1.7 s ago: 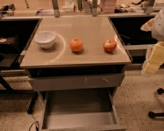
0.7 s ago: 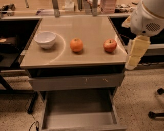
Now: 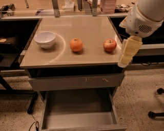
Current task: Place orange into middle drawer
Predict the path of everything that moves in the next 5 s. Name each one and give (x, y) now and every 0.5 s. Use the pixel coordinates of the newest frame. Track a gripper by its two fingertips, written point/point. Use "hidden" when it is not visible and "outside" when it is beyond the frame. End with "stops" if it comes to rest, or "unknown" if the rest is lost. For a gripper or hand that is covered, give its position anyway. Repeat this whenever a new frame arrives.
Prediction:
robot gripper with yellow fingers: (122, 65)/(120, 25) (112, 59)/(114, 24) (102, 53)/(109, 22) (95, 55)/(102, 26) (84, 56)/(89, 27) (77, 55)/(82, 27) (77, 54)/(82, 27) (75, 46)/(79, 23) (74, 48)/(78, 25) (73, 50)/(77, 28) (73, 52)/(77, 31)

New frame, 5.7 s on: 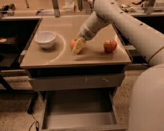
orange: (76, 45) (76, 45) (77, 46) (80, 47) (87, 52) (88, 56) (90, 66) (91, 78) (93, 91) (87, 99) (83, 101)
robot gripper with yellow fingers: (74, 53)/(77, 35) (73, 51)/(75, 40) (75, 51)/(76, 41) (77, 52)/(79, 42) (83, 57)/(84, 47) (84, 62)/(86, 51) (85, 71)/(87, 61) (86, 84)/(88, 73) (87, 96)/(89, 86) (81, 103)/(83, 94) (77, 104)/(80, 96)

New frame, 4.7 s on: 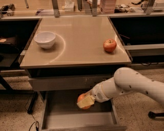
orange: (85, 102) (82, 101) (82, 102) (82, 104) (83, 106) (83, 106) (83, 106) (81, 107) (79, 109) (77, 110) (78, 110)
robot gripper with yellow fingers: (79, 105)/(81, 96) (76, 104)/(79, 96) (76, 105)/(78, 97) (76, 107)/(79, 99) (77, 108)/(79, 102) (77, 108)/(79, 102) (77, 107)/(79, 102) (75, 109)/(78, 104) (74, 110)/(76, 105) (72, 111)/(74, 107) (72, 111)/(74, 106)

